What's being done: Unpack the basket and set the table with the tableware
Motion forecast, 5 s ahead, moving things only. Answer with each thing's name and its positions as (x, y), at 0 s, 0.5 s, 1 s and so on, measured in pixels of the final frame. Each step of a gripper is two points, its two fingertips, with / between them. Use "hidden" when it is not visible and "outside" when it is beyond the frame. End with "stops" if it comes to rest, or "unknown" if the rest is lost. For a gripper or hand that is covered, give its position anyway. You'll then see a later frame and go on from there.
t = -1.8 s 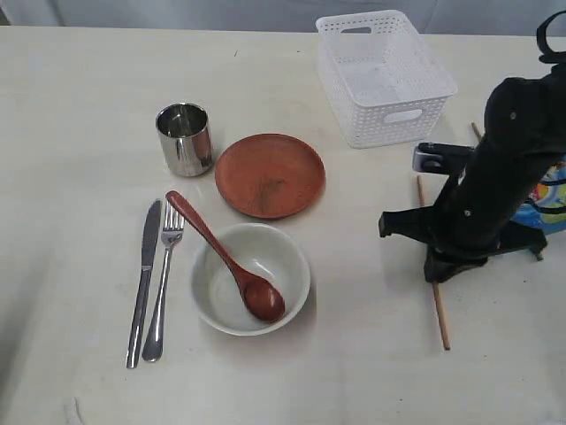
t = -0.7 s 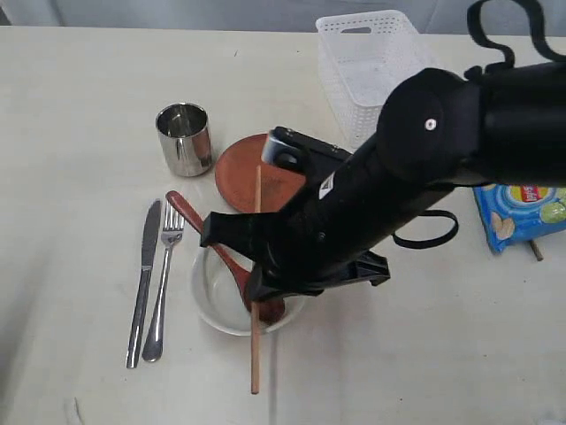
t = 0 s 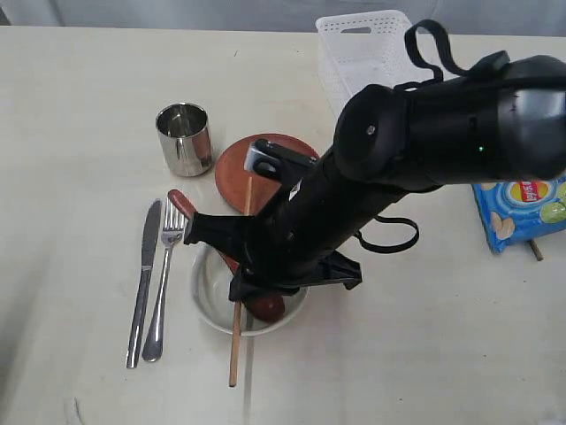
white plastic basket: (385, 79) (385, 79) (385, 79) (385, 79) (385, 79) (363, 66) (302, 69) (279, 76) stops
robot's right gripper: (238, 291)/(244, 293) (201, 275)/(245, 284) (291, 126)/(335, 130) (318, 86)/(353, 81) (322, 87)/(351, 77) (322, 84)/(323, 83) (279, 104)/(279, 103) (275, 104)/(284, 75) (401, 33)/(421, 22) (549, 173)/outside (551, 180)/outside

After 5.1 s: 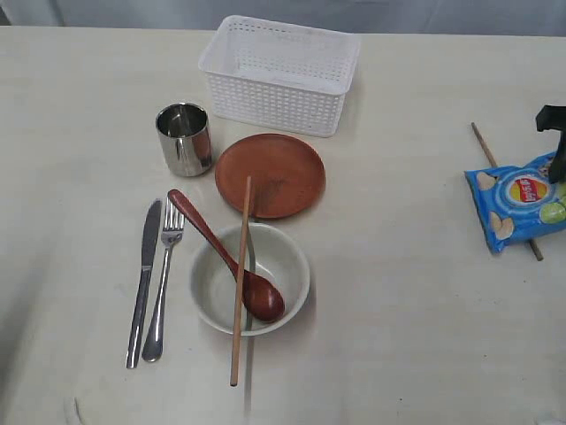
blue chip bag: (524, 200) (532, 208) (387, 117) (290, 108) (285, 116) (272, 143) (264, 161) (263, 166) (263, 168) (264, 174) (264, 174)
robot's right gripper: (551, 177)/outside (556, 200)/(559, 201) (400, 111)/(400, 111) (301, 116)/(301, 117) (304, 118)/(304, 119) (295, 139)/(295, 139) (282, 154)/(282, 154) (268, 157)/(300, 164) (269, 124)/(270, 124) (274, 168)/(274, 168) (271, 163)/(272, 163)

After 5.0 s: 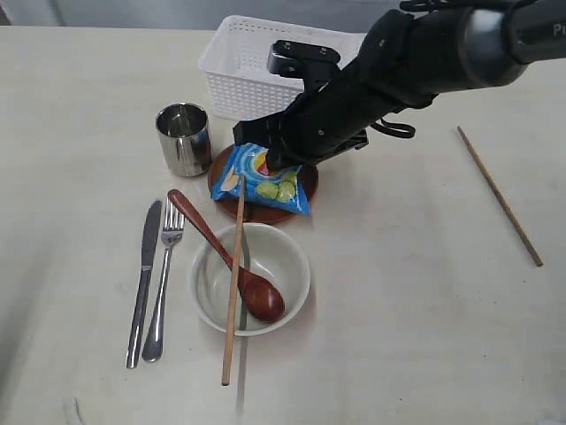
wooden chopstick: (500, 196) (500, 196) (500, 196) (500, 196) (500, 196) (485, 206) (425, 226) (296, 257) (257, 272) (250, 277) (246, 281)
robot's right gripper: (271, 163)/(272, 163) (334, 105)/(354, 107) (494, 204)/(530, 195) (481, 194)/(515, 185) (478, 205)/(498, 202) (476, 209)/(481, 209) (426, 201)/(431, 203) (277, 237)/(282, 239) (255, 261)/(260, 263) (246, 260)/(251, 261) (240, 260)/(258, 266)

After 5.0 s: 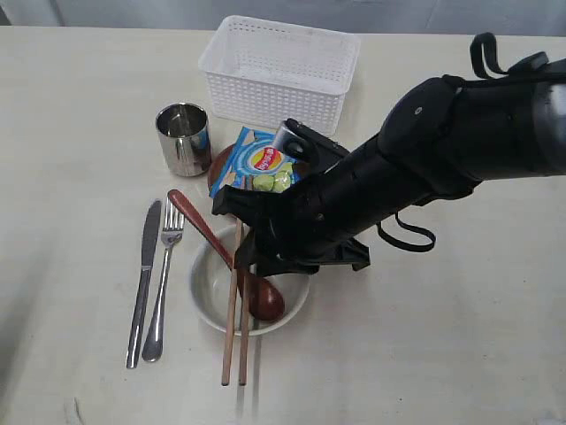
robot's right gripper: (240, 260)/(258, 266) (203, 222)/(244, 230) outside outside outside outside outside outside outside outside outside

